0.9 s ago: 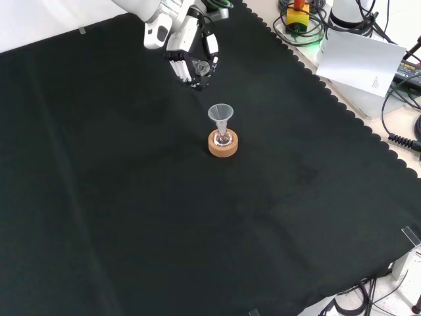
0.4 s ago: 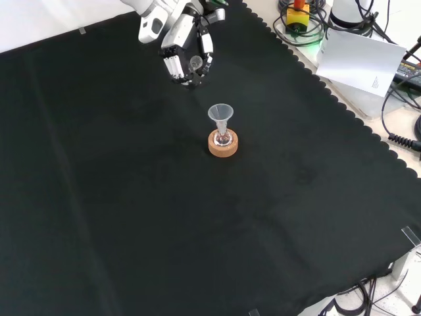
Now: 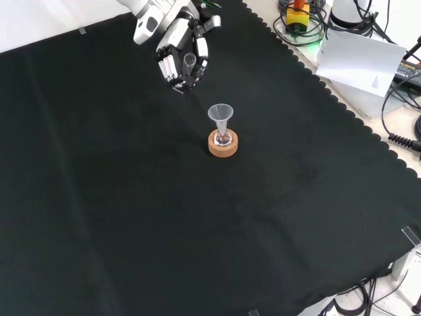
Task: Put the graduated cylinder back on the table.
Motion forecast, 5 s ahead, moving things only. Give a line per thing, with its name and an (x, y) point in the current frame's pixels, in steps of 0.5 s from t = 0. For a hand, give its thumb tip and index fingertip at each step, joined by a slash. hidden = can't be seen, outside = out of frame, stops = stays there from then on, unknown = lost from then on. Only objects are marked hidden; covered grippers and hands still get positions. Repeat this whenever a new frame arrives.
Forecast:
clear glass graduated cylinder: (187, 72) (178, 84) (173, 97) (169, 103) (167, 108) (166, 111) stops
white and black five-fingered robot hand: (196, 78)/(183, 86) (188, 91)/(172, 96) (183, 104)/(167, 107) (179, 110)/(163, 112) (177, 115)/(161, 117) (176, 118)/(160, 119) (175, 120)/(158, 121) (174, 122)/(158, 123) (174, 122)/(159, 124) (175, 122)/(159, 124) (176, 118)/(159, 124)

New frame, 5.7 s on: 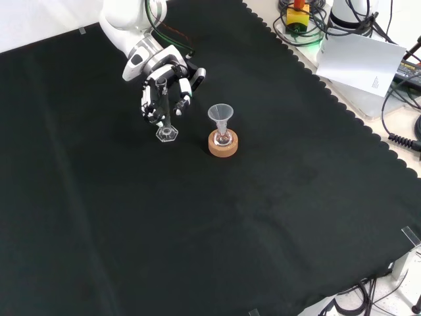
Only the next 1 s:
white and black five-fingered robot hand: (178, 113)/(160, 124) (173, 105)/(151, 119) (171, 100)/(138, 113)

